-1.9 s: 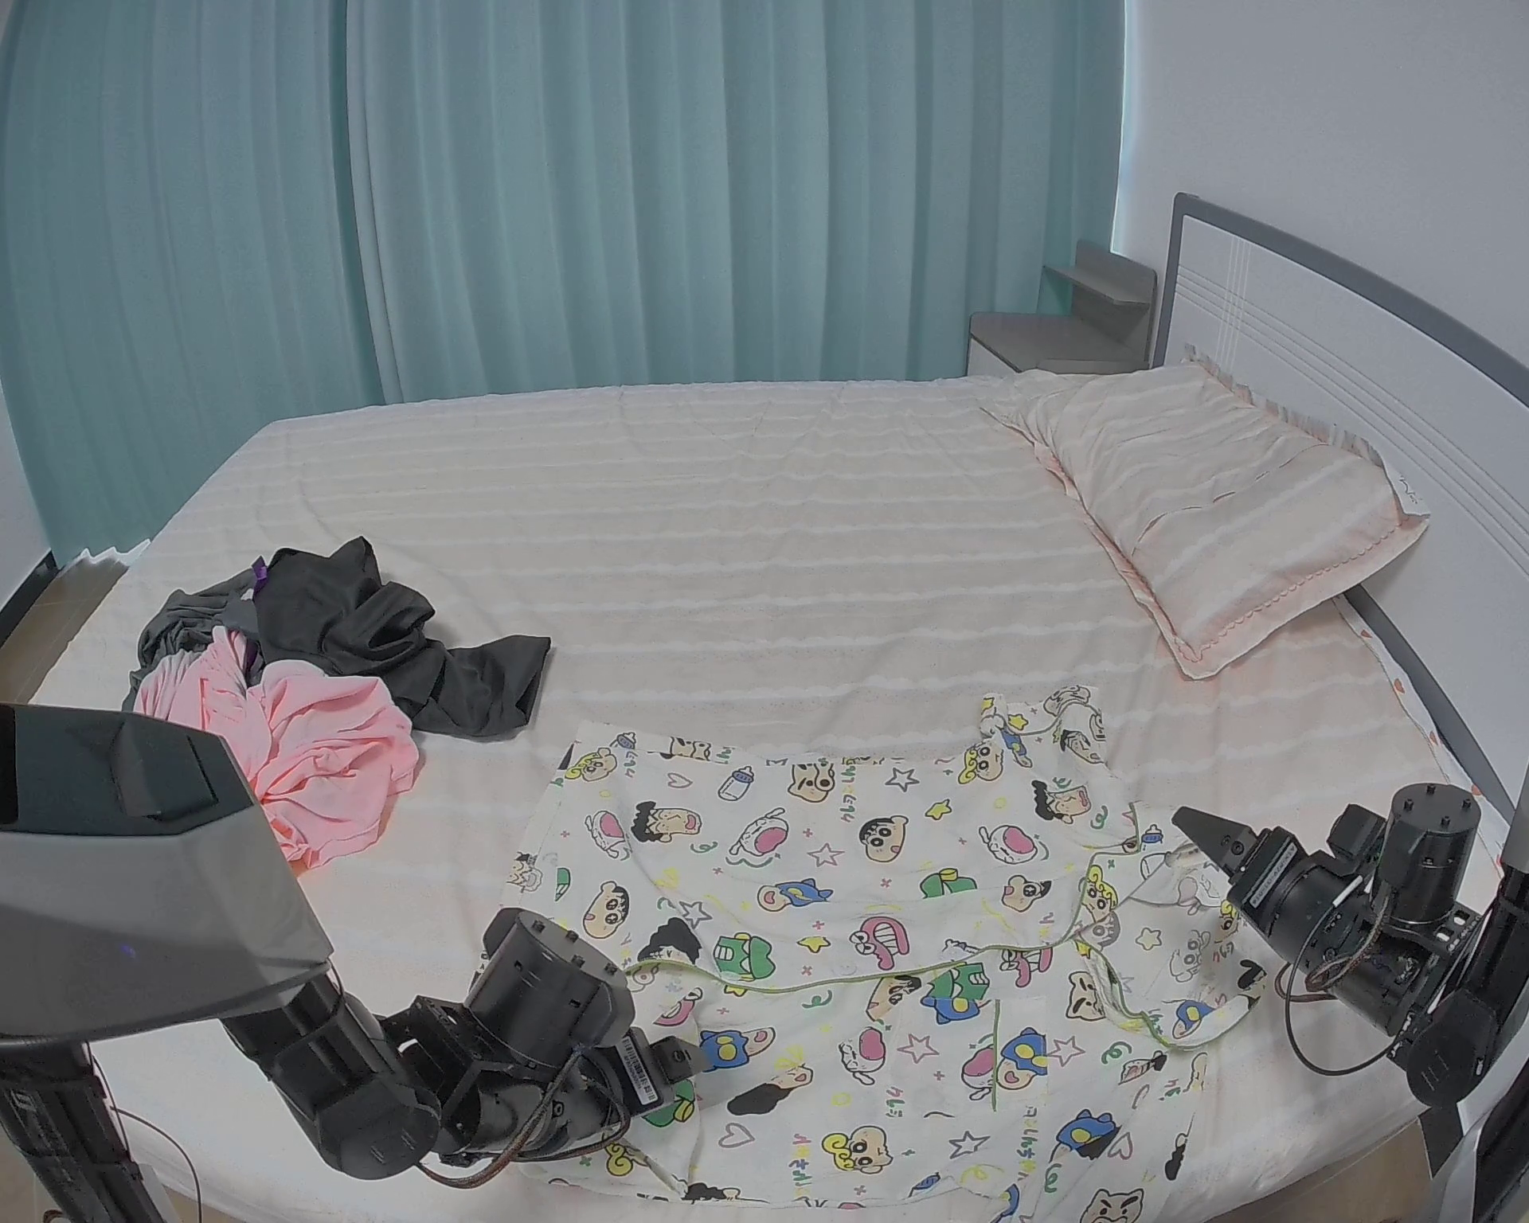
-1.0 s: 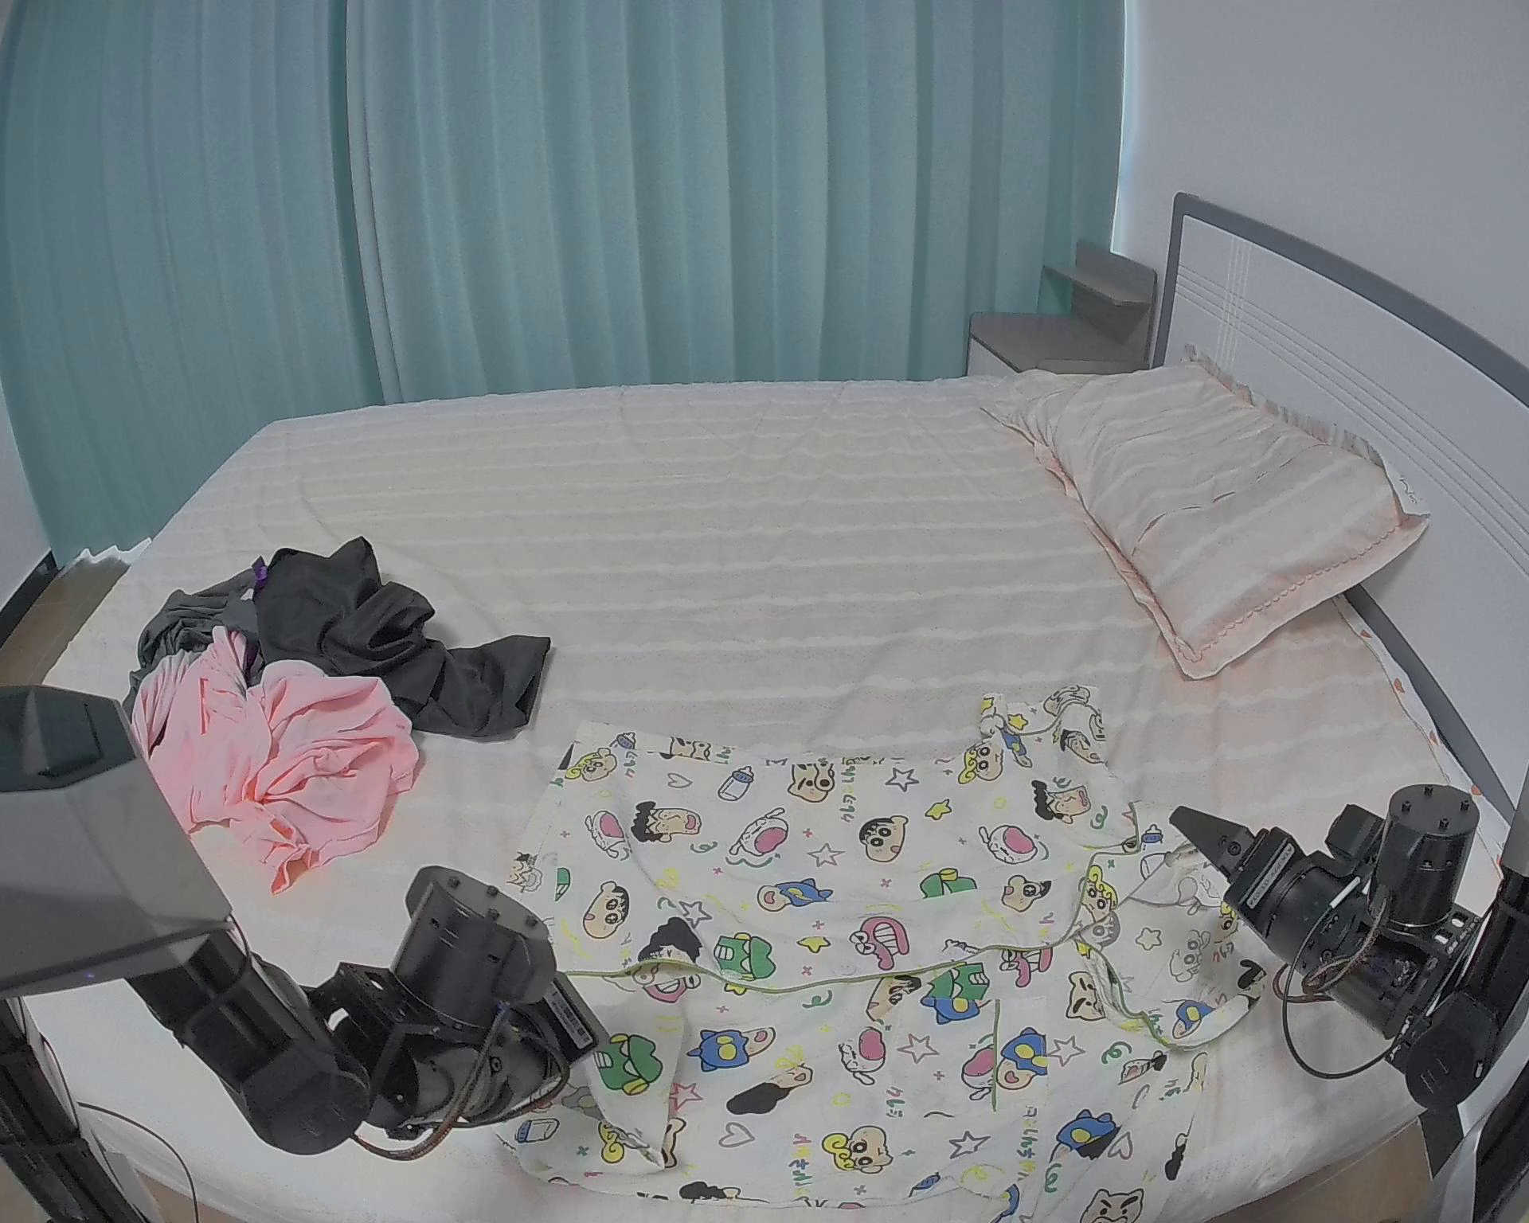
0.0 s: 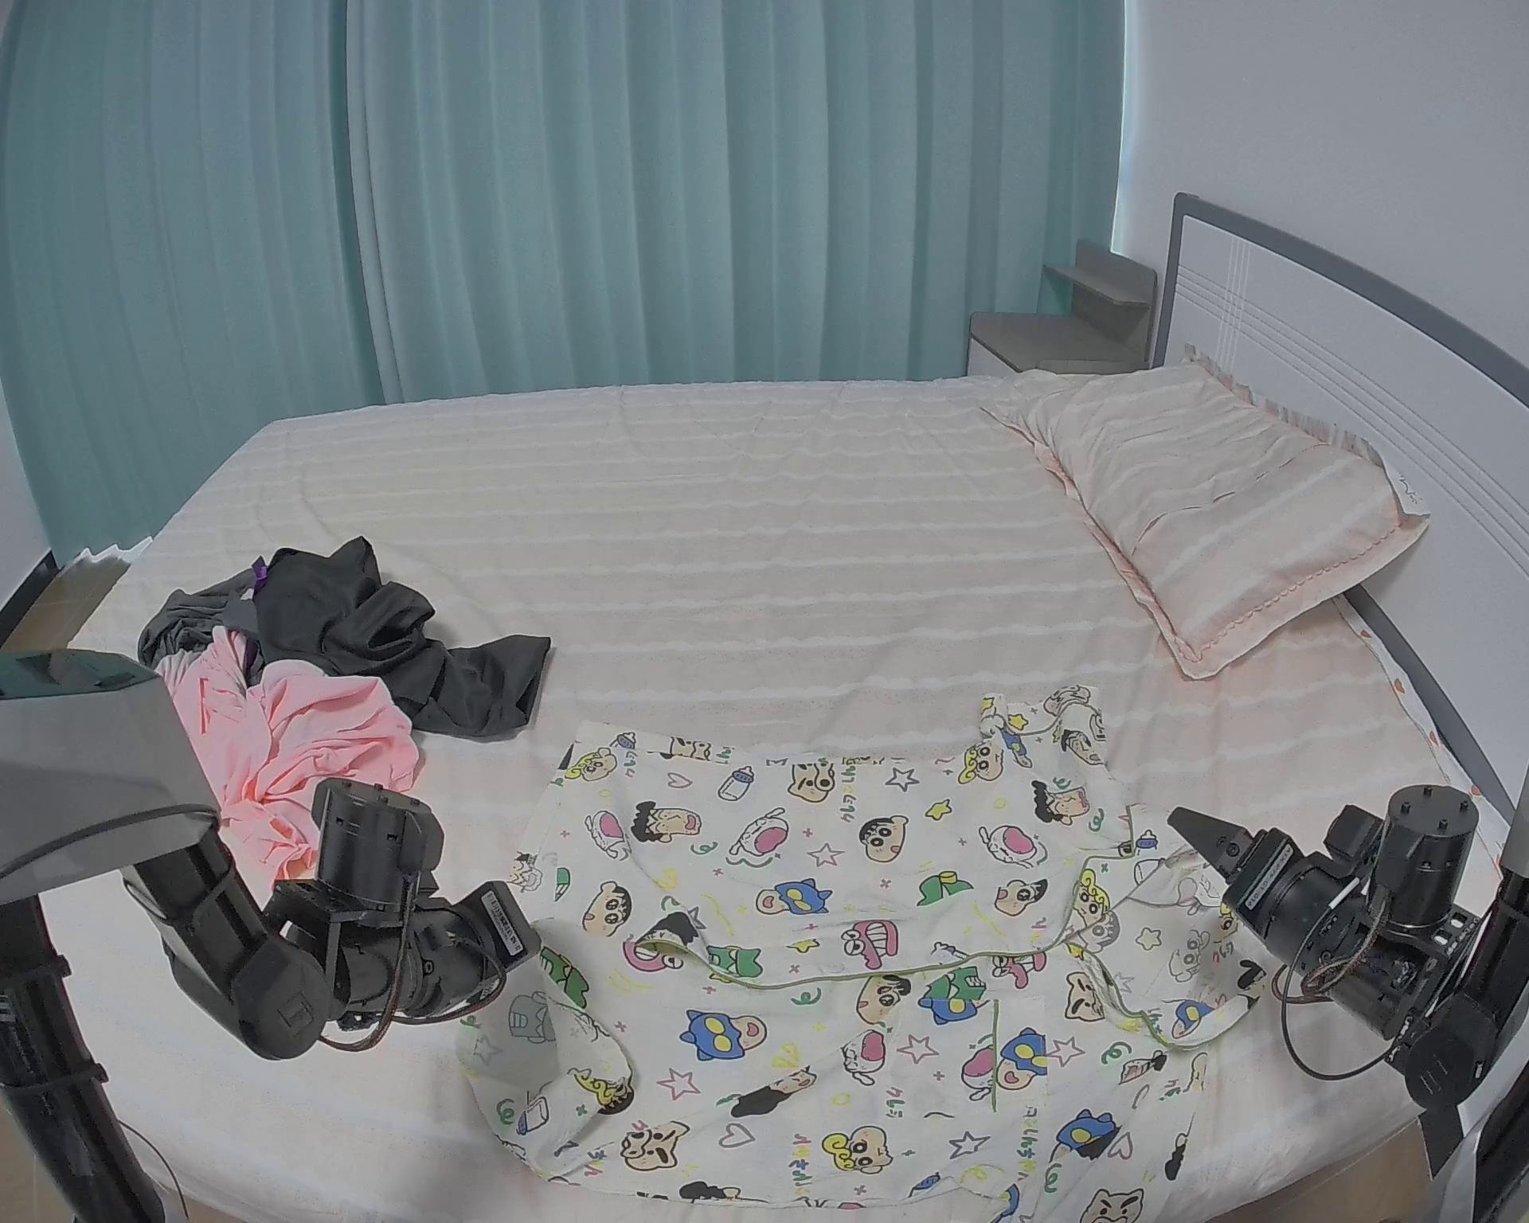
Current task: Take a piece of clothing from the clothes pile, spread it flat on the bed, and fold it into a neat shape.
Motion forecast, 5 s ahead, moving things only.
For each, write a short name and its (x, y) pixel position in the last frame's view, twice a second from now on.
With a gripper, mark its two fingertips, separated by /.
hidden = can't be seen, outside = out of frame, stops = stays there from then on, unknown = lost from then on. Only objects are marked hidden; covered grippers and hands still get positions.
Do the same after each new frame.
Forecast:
robot's left gripper: (530, 940)/(535, 937) (491, 948)/(571, 894) (504, 986)/(594, 929) (555, 1046)/(670, 1013) (562, 1044)/(684, 1022) (575, 1052)/(627, 1047) (550, 1052)/(555, 1051) (514, 1045)/(538, 1039) (465, 1041)/(569, 1002) (543, 1048)/(668, 1033) (484, 1097)/(615, 1116)

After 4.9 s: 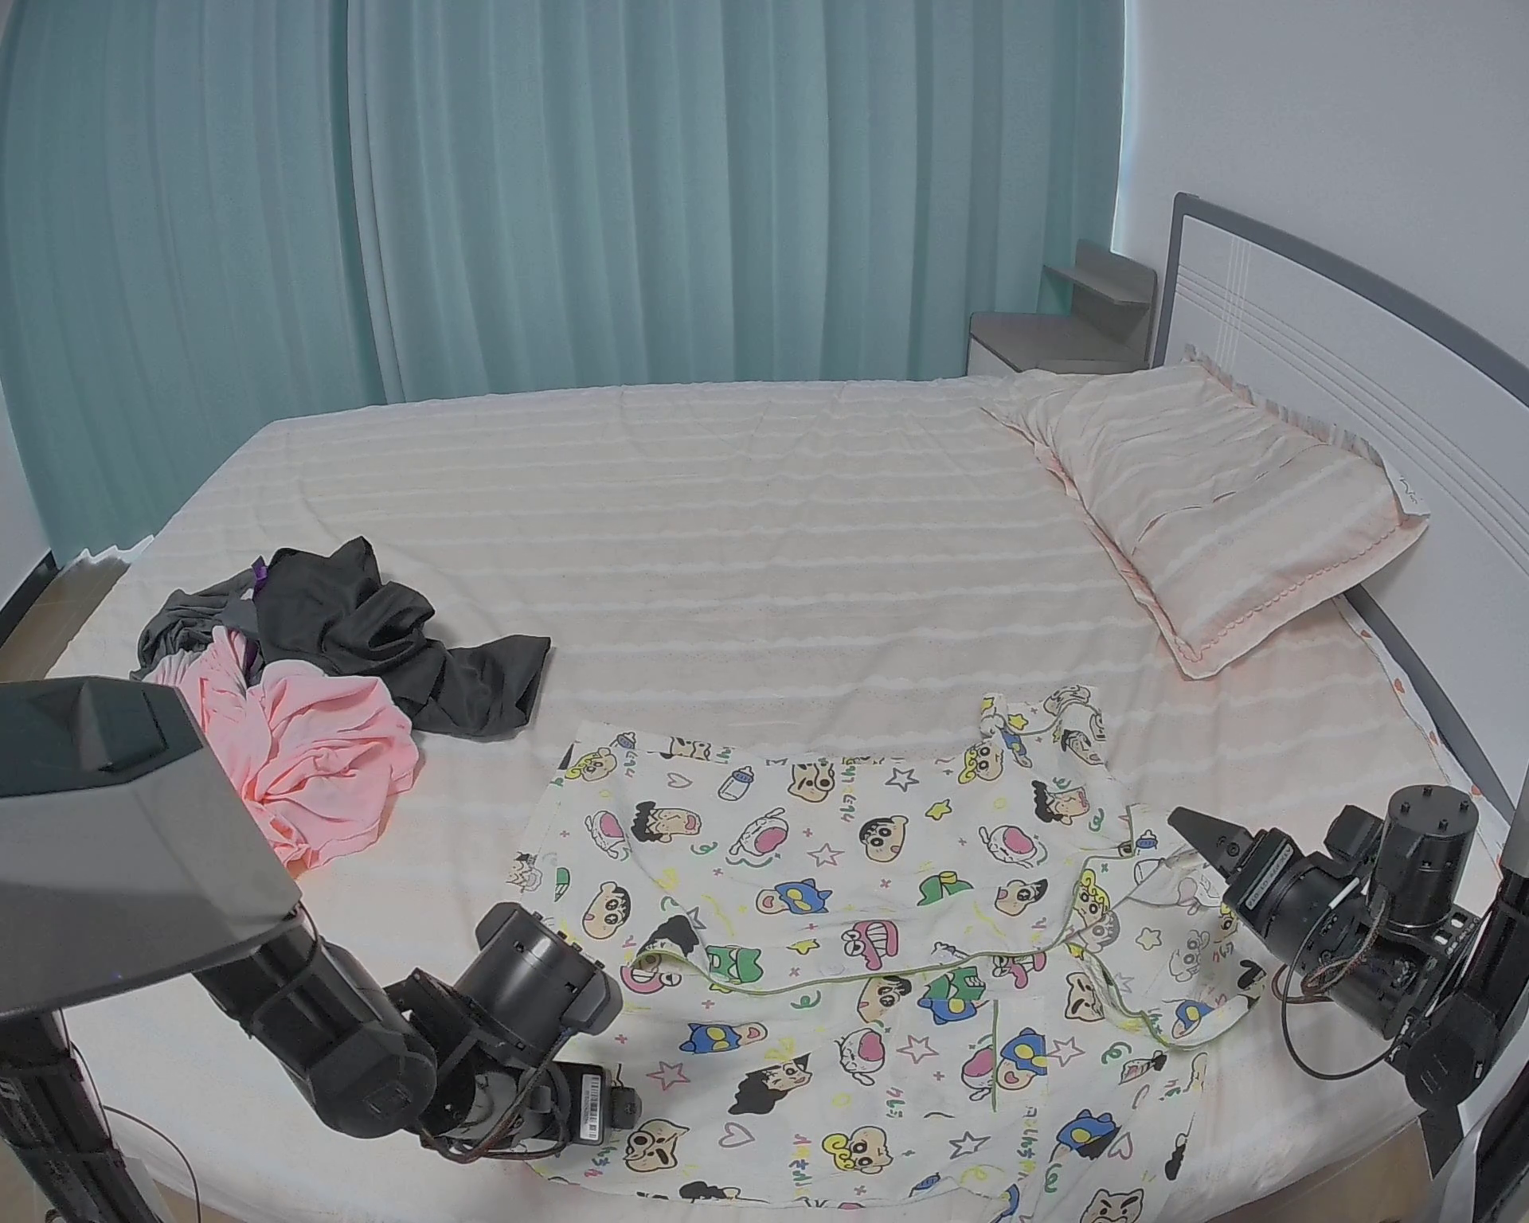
robot's left gripper: (500, 1089)/(630, 1105) (391, 1108)/(519, 1132) (301, 1127)/(423, 1156) (364, 1074)/(485, 1070) (449, 1071)/(574, 1068) (391, 1123)/(514, 1138) (330, 1154)/(448, 1160) (323, 1145)/(434, 1136) (382, 965)/(471, 902) (510, 883)/(594, 823) (542, 911)/(625, 857)

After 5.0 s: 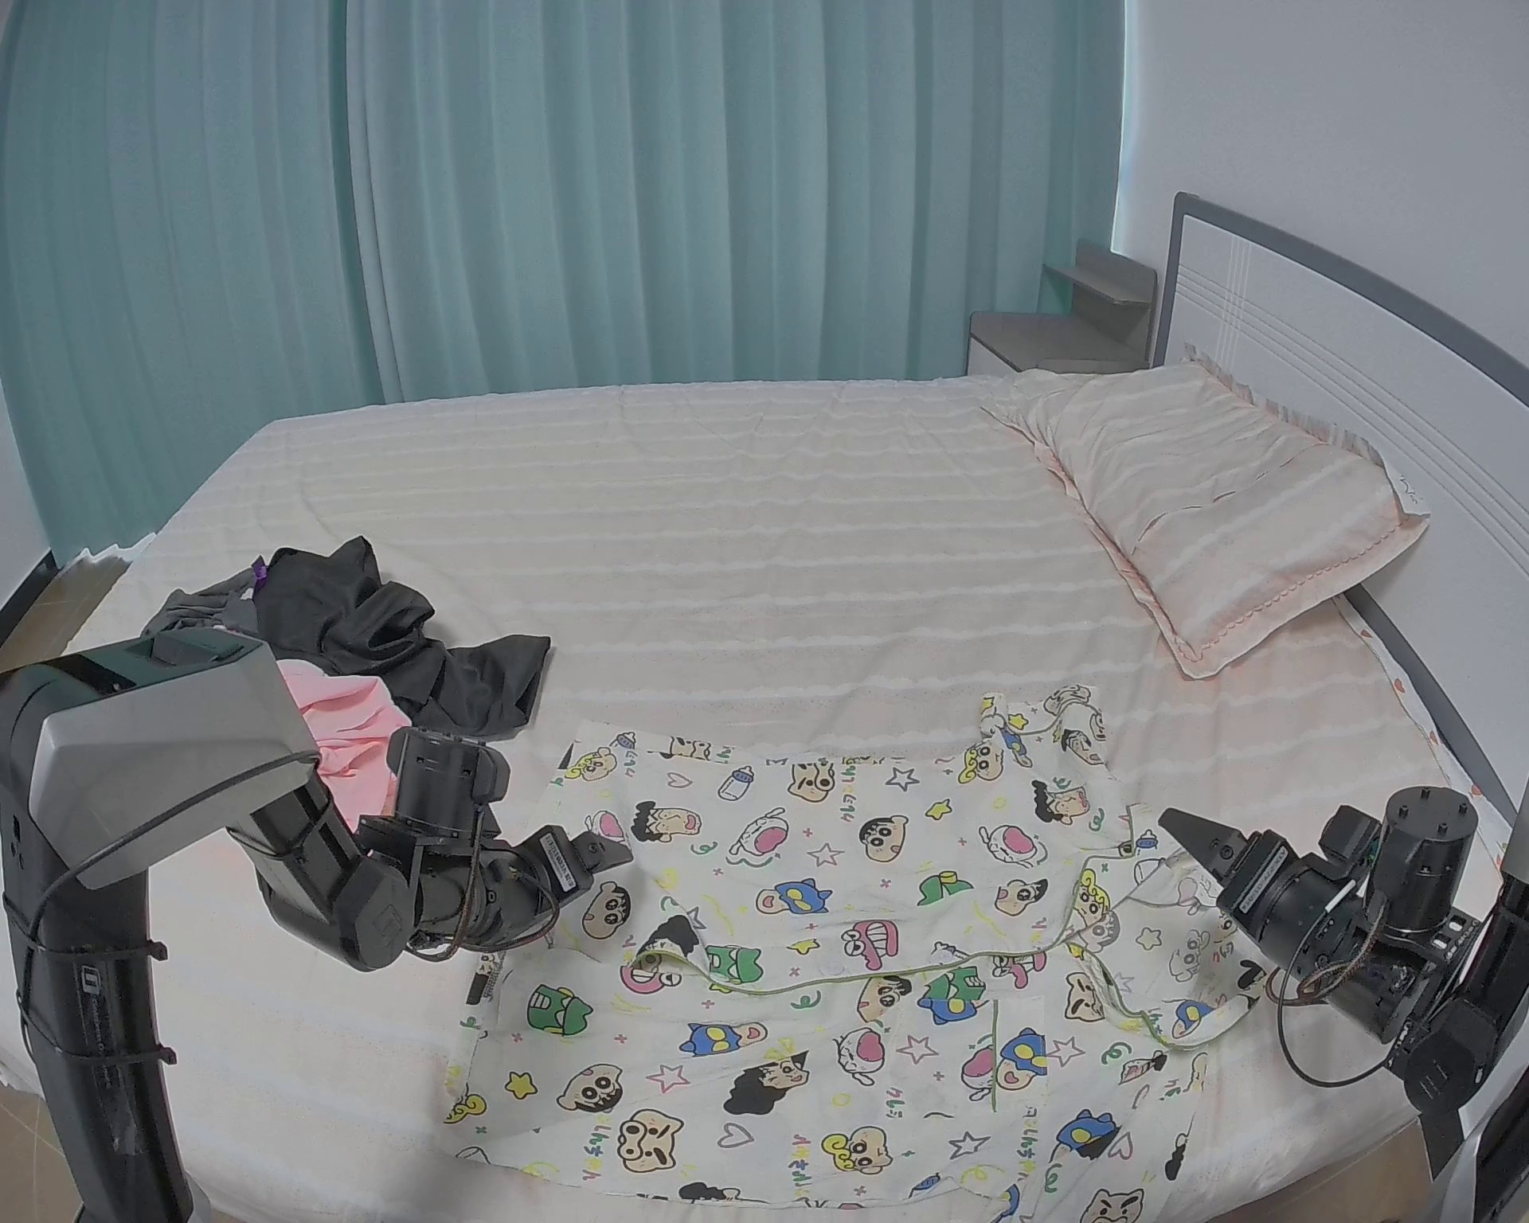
robot's left gripper: (542, 911)/(625, 857) (568, 901)/(599, 882) (545, 896)/(549, 894) (490, 885)/(493, 884) (479, 910)/(519, 888) (504, 938)/(588, 890) (523, 931)/(606, 886) (550, 920)/(554, 918) (504, 923)/(508, 921) (495, 969)/(500, 967) (444, 969)/(525, 933)

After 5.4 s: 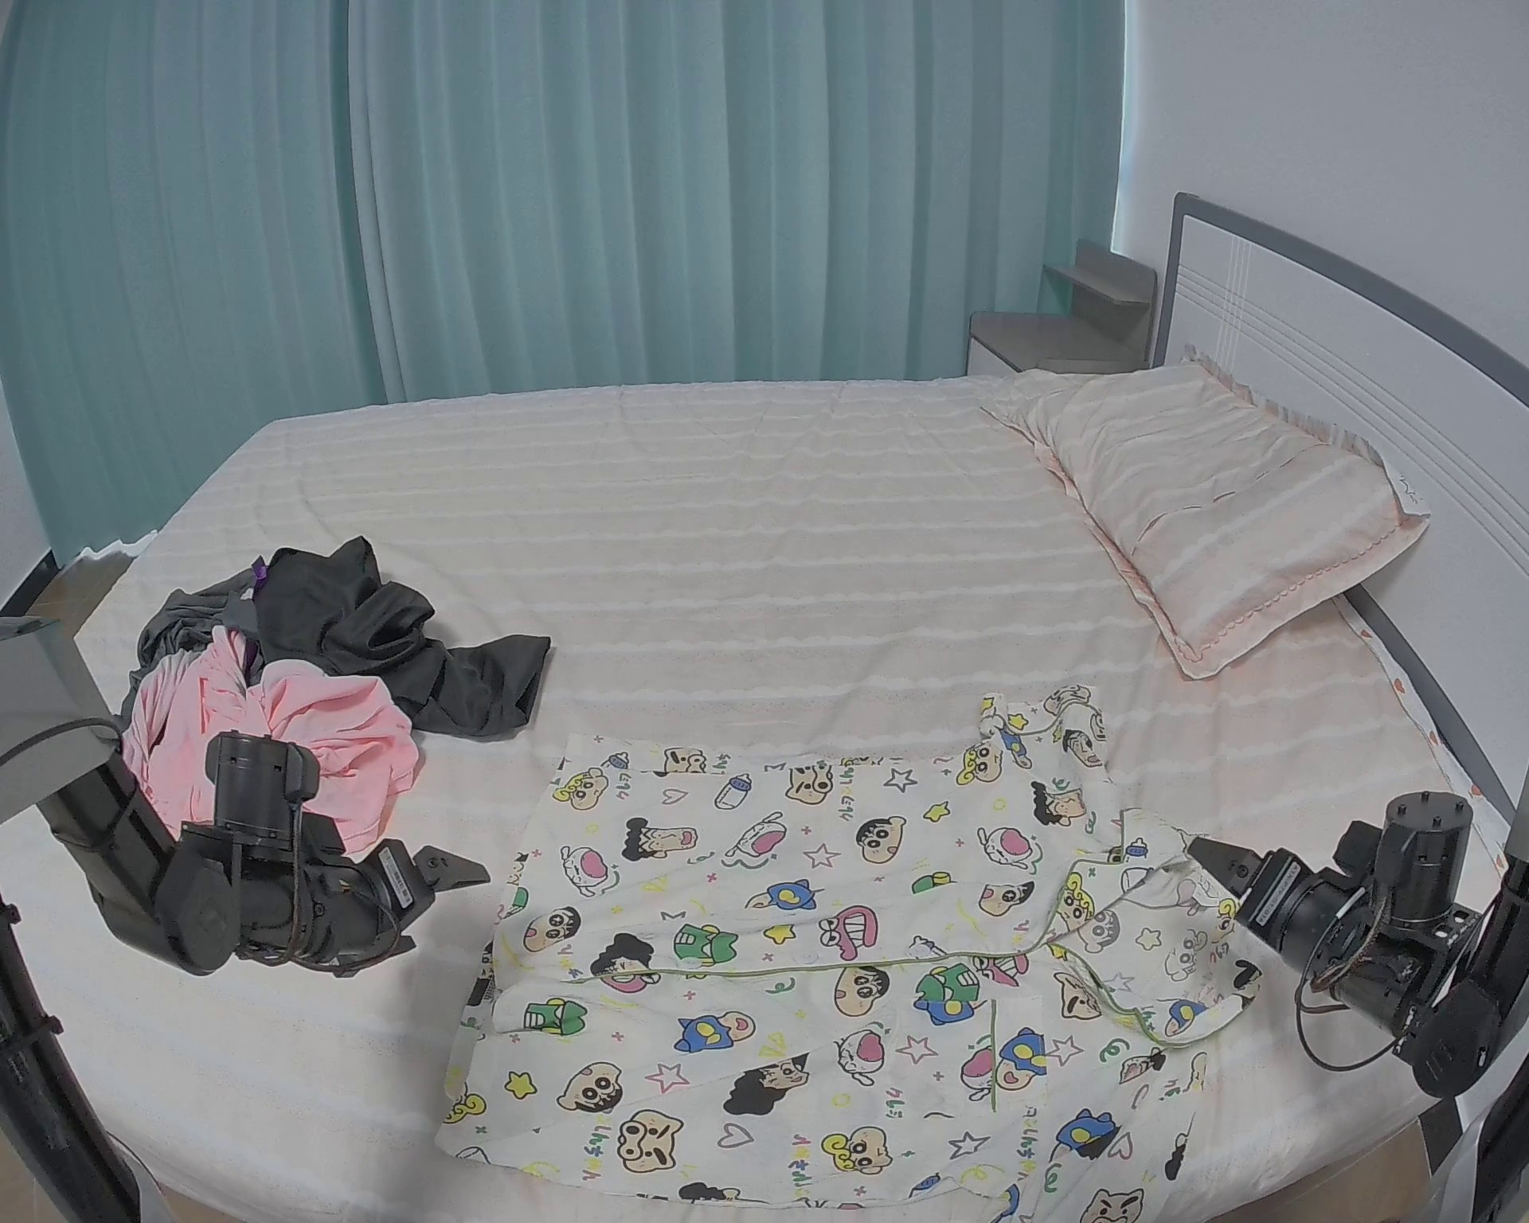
white cartoon-print pajama shirt: (863, 970) (863, 970) (863, 970) (863, 970) (863, 970) (840, 972) (818, 973) stops
robot's left gripper: (413, 940)/(485, 878) (434, 947)/(489, 864) (457, 942)/(502, 853) (472, 948)/(513, 856) (491, 966)/(534, 877) (496, 987)/(542, 901) stops
robot's right gripper: (1198, 845)/(1260, 899) (1218, 801)/(1282, 850) (1128, 760)/(1190, 821) (1094, 688)/(1156, 750) (1104, 722)/(1165, 784) (1100, 713)/(1161, 775) (1037, 711)/(1101, 769) (1009, 717)/(1071, 771) (1045, 735)/(1047, 738) (1065, 694)/(1068, 696) (1059, 679)/(1073, 692)

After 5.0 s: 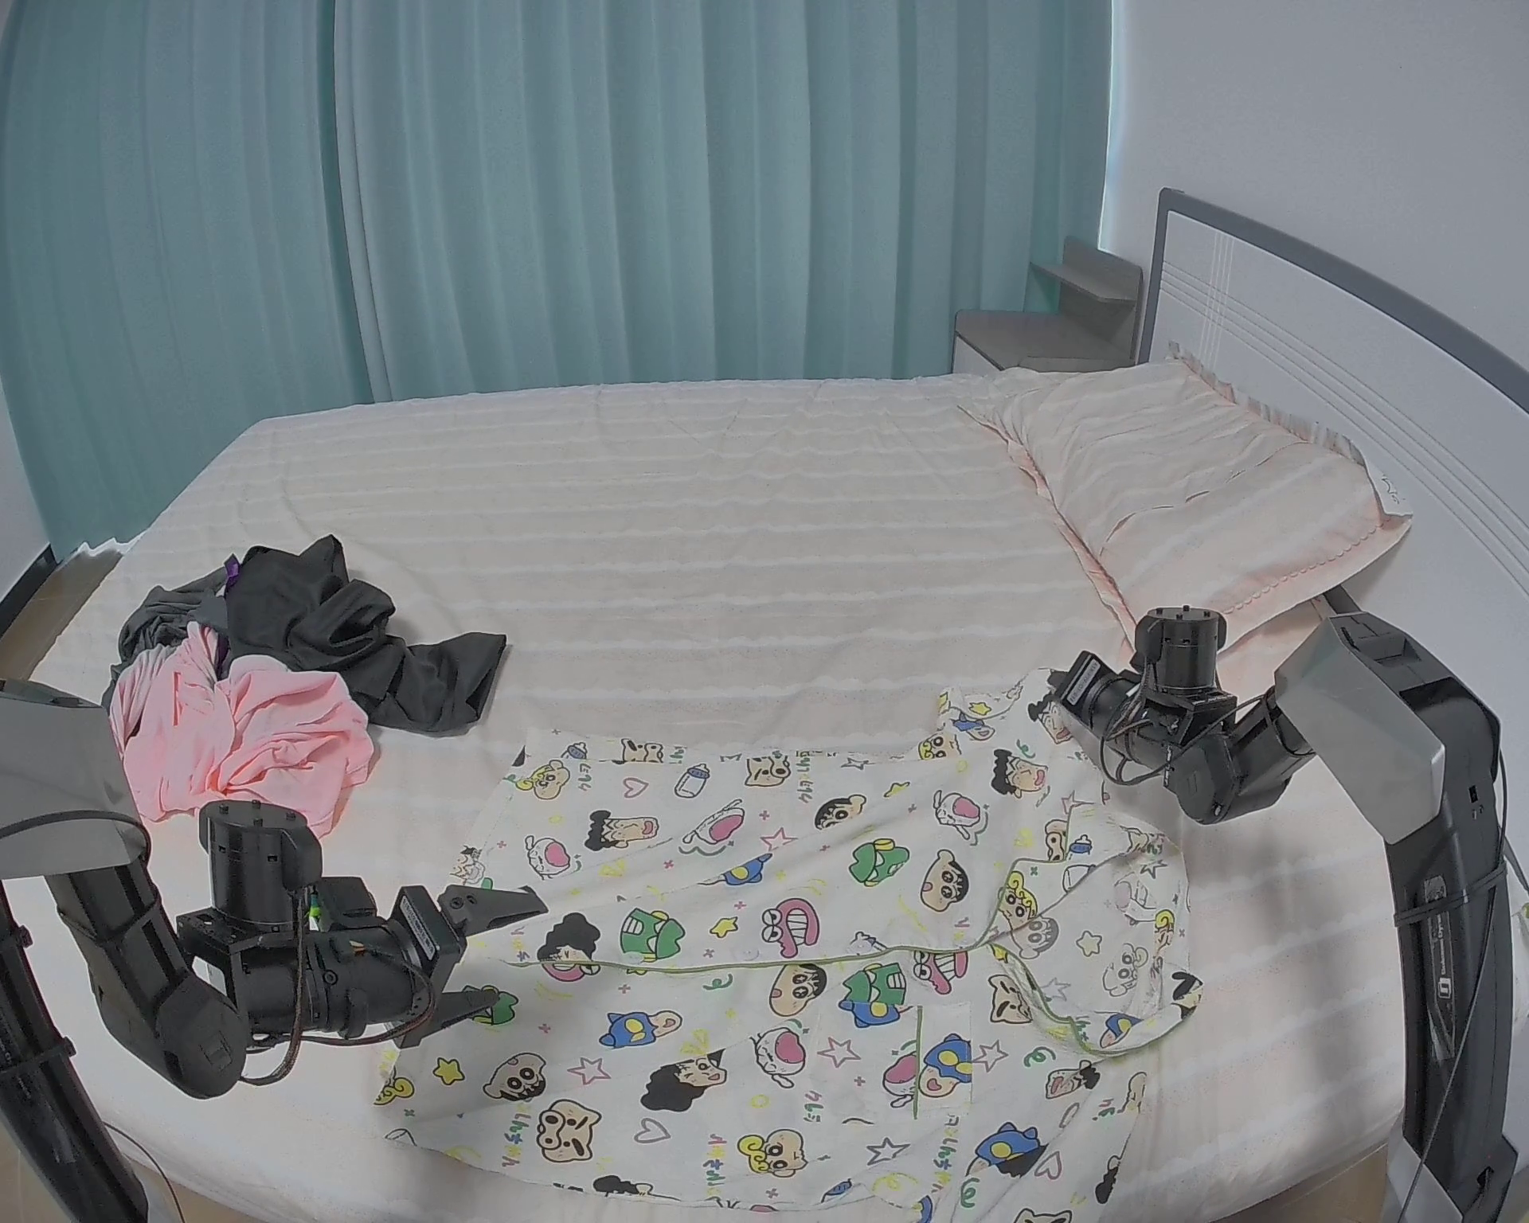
robot's left gripper: (496, 992)/(542, 907) (471, 910)/(518, 823) (474, 770)/(538, 697) (500, 776)/(568, 720) (514, 788)/(582, 734) (523, 791)/(588, 741) (534, 754)/(536, 752) (509, 730)/(512, 728) (496, 702)/(499, 699) (495, 691)/(497, 689) (486, 697)/(501, 682)
robot's right gripper: (1059, 679)/(1073, 692) (1053, 682)/(1113, 735) (1063, 688)/(1124, 741) (1061, 690)/(1123, 744) (1060, 690)/(1122, 744) (1058, 690)/(1120, 743) (1046, 689)/(1108, 740) (1034, 697)/(1098, 748) stops

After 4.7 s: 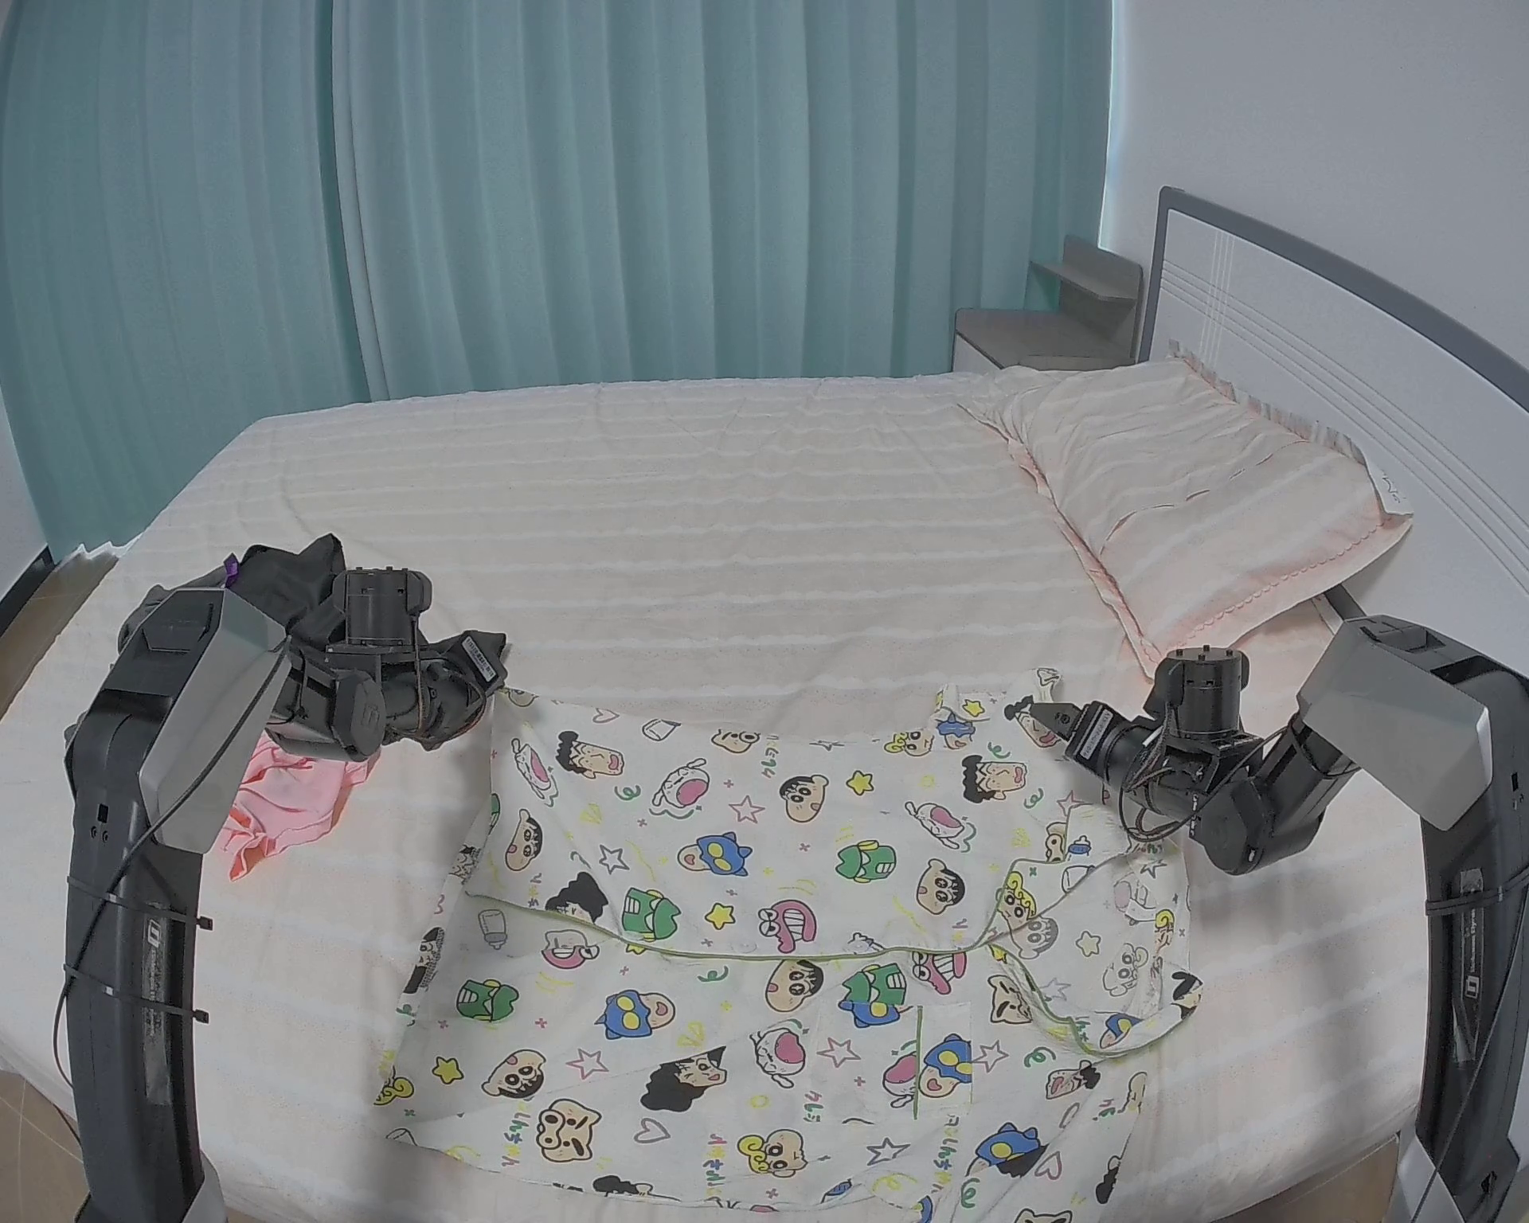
white cartoon-print pajama shirt: (798, 953) (800, 958) (800, 958) (802, 958) (802, 954) (802, 946) (801, 937) (800, 916) (800, 886) (800, 856) (800, 850)
robot's left gripper: (494, 686)/(497, 684) (466, 718)/(521, 661) (448, 765)/(506, 698) (442, 778)/(499, 707) (446, 792)/(503, 721) (447, 796)/(505, 725) (430, 855)/(491, 778) (406, 931)/(471, 850) (417, 945)/(479, 863) (424, 952)/(485, 873) (429, 963)/(492, 884)
robot's right gripper: (1037, 712)/(1104, 758) (1042, 703)/(1108, 750) (1034, 671)/(1100, 720) (1032, 705)/(1058, 722) (1091, 728)/(1093, 730) (1066, 700)/(1125, 743) (1128, 707)/(1195, 761) (1158, 793)/(1226, 845) (1076, 953)/(1151, 993) (1033, 1022)/(1113, 1050) (1020, 1021)/(1107, 1042)

